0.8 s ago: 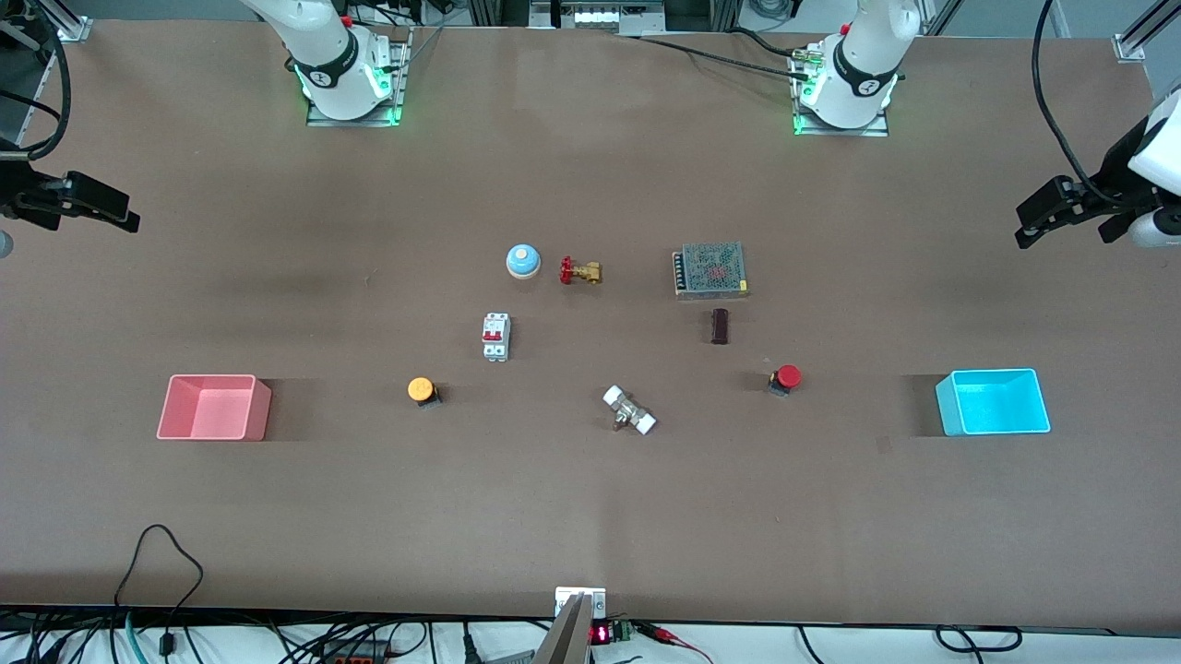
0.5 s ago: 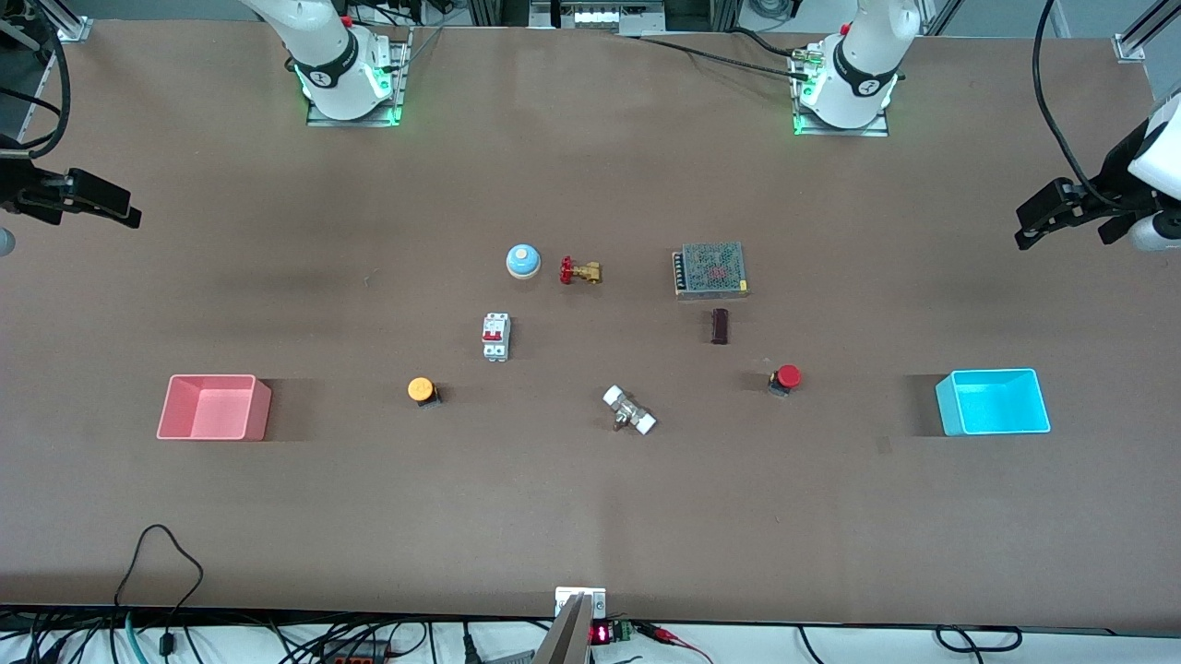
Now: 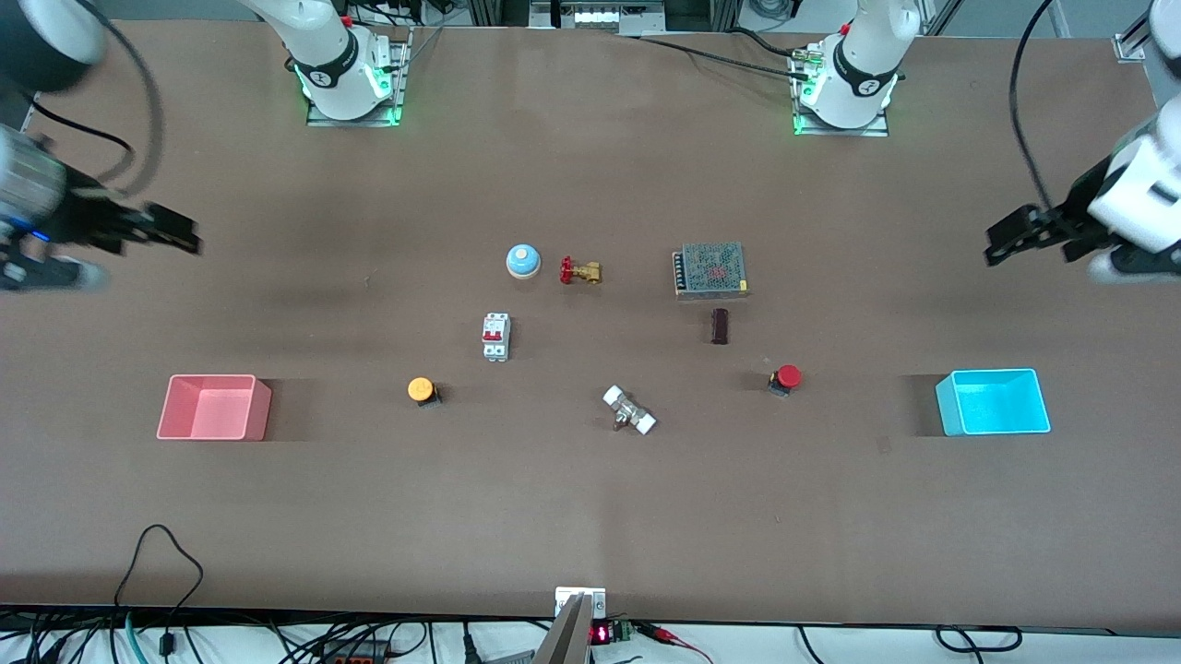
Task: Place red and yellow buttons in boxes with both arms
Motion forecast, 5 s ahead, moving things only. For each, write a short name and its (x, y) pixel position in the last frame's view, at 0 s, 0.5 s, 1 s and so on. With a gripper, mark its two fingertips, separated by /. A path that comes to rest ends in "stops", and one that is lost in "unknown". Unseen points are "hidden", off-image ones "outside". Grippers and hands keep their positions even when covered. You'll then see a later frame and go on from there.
yellow push button: (424, 391) (424, 391) (424, 391) (424, 391) (424, 391) (424, 391) (411, 394) (333, 405) (226, 414) (206, 416) (211, 418)
red push button: (784, 380) (784, 380) (784, 380) (784, 380) (787, 381) (830, 392) (886, 402) (970, 408) (1006, 402) (985, 402) (986, 402)
robot's left gripper: (993, 258)/(1064, 255) (895, 336)/(954, 329) (800, 382)/(850, 369) (765, 385)/(811, 371) (772, 380)/(798, 372) (788, 383)/(808, 376) (880, 401)/(902, 395) (970, 404)/(993, 402) (1005, 395)/(1028, 396) (981, 401)/(1003, 402) (984, 408)/(1034, 408)
robot's right gripper: (120, 246)/(190, 246) (266, 326)/(328, 324) (364, 366)/(420, 361) (385, 389)/(438, 384) (391, 397)/(442, 393) (409, 397)/(436, 395) (410, 402)/(431, 400) (302, 412)/(325, 414) (194, 415)/(217, 416) (179, 418)/(202, 419) (190, 421)/(211, 422)

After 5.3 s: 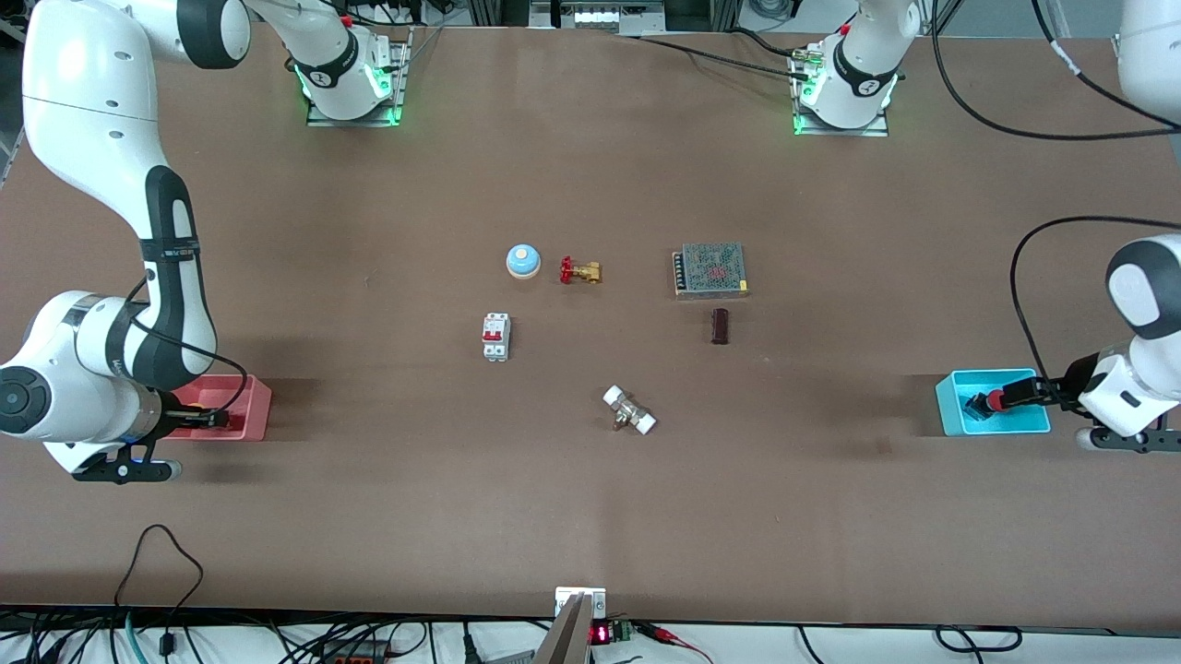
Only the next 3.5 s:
robot's left gripper: (1004, 404)/(1059, 406) (979, 385)/(1038, 385) (979, 347)/(1044, 346) (1001, 289)/(1072, 289) (1000, 272)/(1072, 274) (1004, 266)/(1078, 269) (1009, 264)/(1084, 267) (1042, 238)/(1123, 241)
robot's right gripper: (191, 420)/(213, 421) (203, 418)/(224, 419) (198, 417)/(232, 419) (170, 422)/(224, 425) (121, 379)/(183, 380) (86, 318)/(154, 316) (69, 270)/(144, 270) (63, 225)/(138, 227)

